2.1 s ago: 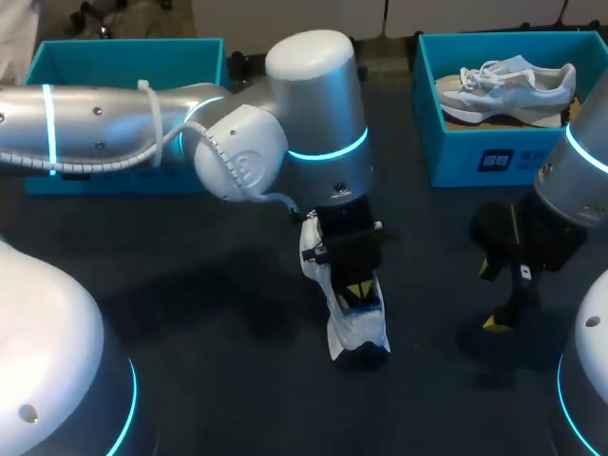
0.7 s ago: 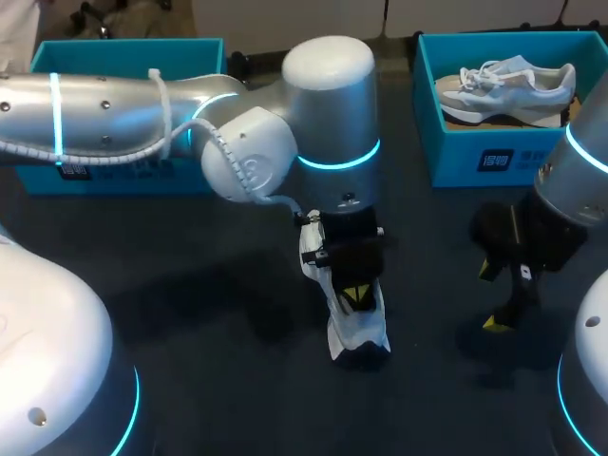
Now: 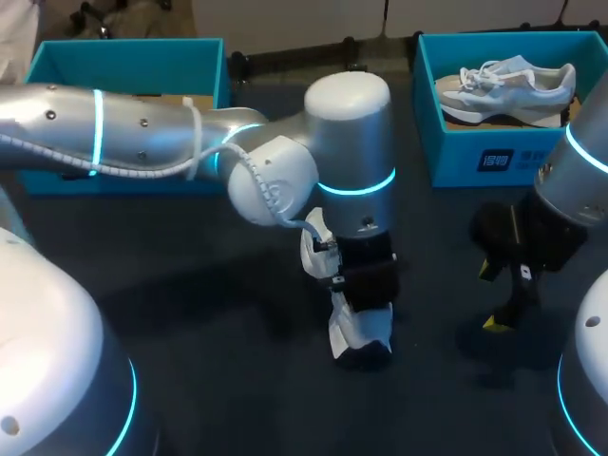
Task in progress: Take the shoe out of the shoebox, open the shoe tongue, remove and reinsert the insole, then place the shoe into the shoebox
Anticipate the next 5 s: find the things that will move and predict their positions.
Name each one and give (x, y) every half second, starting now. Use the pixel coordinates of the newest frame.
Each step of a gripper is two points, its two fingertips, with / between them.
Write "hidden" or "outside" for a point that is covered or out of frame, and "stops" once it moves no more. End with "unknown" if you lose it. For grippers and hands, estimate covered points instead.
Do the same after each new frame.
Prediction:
robot's left gripper: (370, 320)/(369, 320) (345, 306)/(345, 306) (366, 299)/(365, 299) (363, 327)/(362, 328) (365, 306)/(364, 306) (361, 294)/(360, 294) (369, 286)/(368, 287) (368, 287)/(367, 287) (373, 284)/(372, 284) (377, 280)/(376, 280) (383, 295)/(382, 296)

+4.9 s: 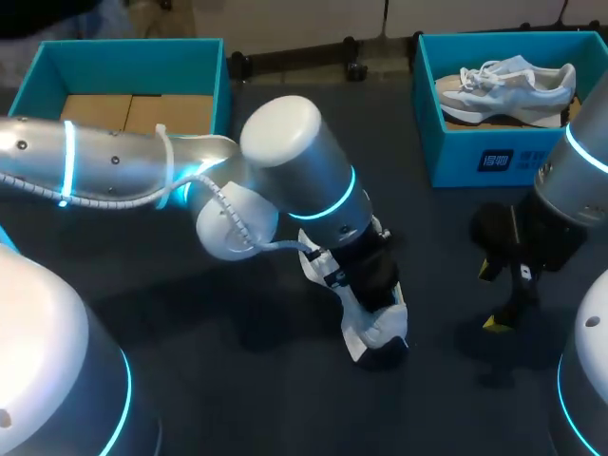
robot's left gripper: (386, 291)/(385, 291) (363, 304)/(362, 304) (379, 293)/(378, 293) (381, 320)/(380, 320) (352, 296)/(351, 296) (378, 298)/(377, 298) (387, 327)/(387, 327) (361, 313)/(360, 313) (382, 316)/(381, 316) (372, 329)/(371, 329) (370, 306)/(369, 306)

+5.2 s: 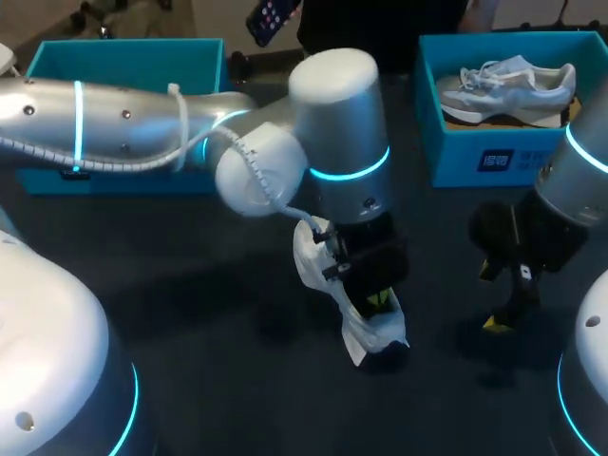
robot's left gripper: (377, 301)/(377, 301) (391, 315)/(390, 315) (382, 302)/(381, 303) (379, 317)/(378, 318) (347, 310)/(346, 311) (380, 296)/(379, 296) (385, 302)/(384, 303) (386, 310)/(385, 310) (368, 316)/(367, 316) (354, 314)/(353, 314) (372, 320)/(371, 320)

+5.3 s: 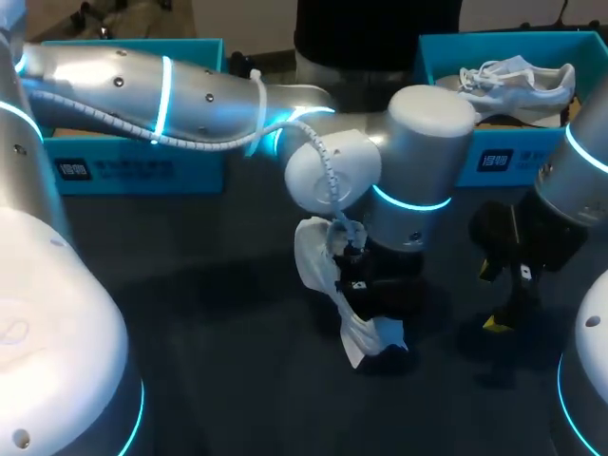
robot's left gripper: (368, 328)/(368, 328) (357, 300)/(356, 300) (381, 312)/(380, 312) (365, 320)/(364, 321) (375, 305)/(374, 305) (384, 307)/(383, 307) (374, 310)/(373, 311) (351, 310)/(350, 310) (356, 302)/(355, 302) (364, 302)/(364, 302) (375, 329)/(374, 330)

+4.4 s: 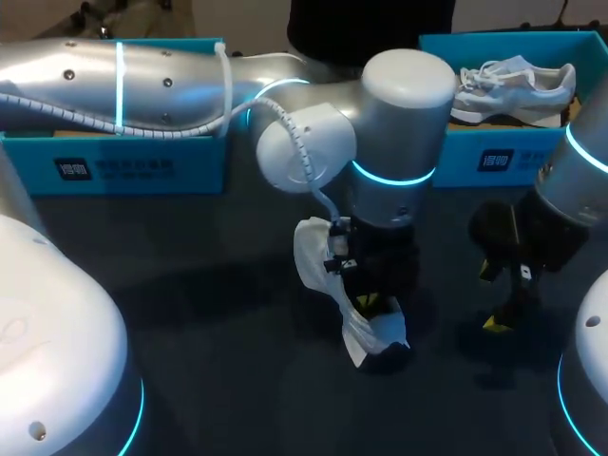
robot's left gripper: (363, 301)/(362, 301) (375, 325)/(375, 325) (365, 326)/(364, 326) (354, 304)/(353, 305) (366, 297)/(365, 297) (380, 316)/(379, 316) (373, 336)/(372, 337) (350, 312)/(349, 312) (366, 304)/(365, 304) (367, 299)/(367, 299) (370, 296)/(368, 297)

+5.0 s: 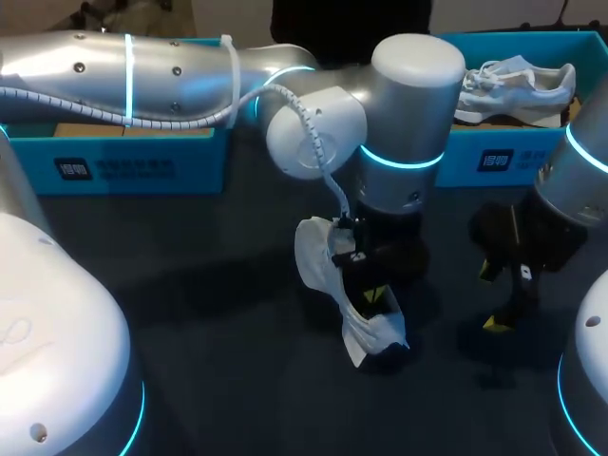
robot's left gripper: (370, 296)/(368, 297) (387, 309)/(386, 309) (385, 331)/(384, 332) (367, 348)/(366, 348) (356, 332)/(355, 332) (347, 310)/(346, 311) (364, 307)/(363, 307) (370, 301)/(361, 303) (374, 295)/(355, 301) (377, 285)/(337, 299) (375, 272)/(331, 288)

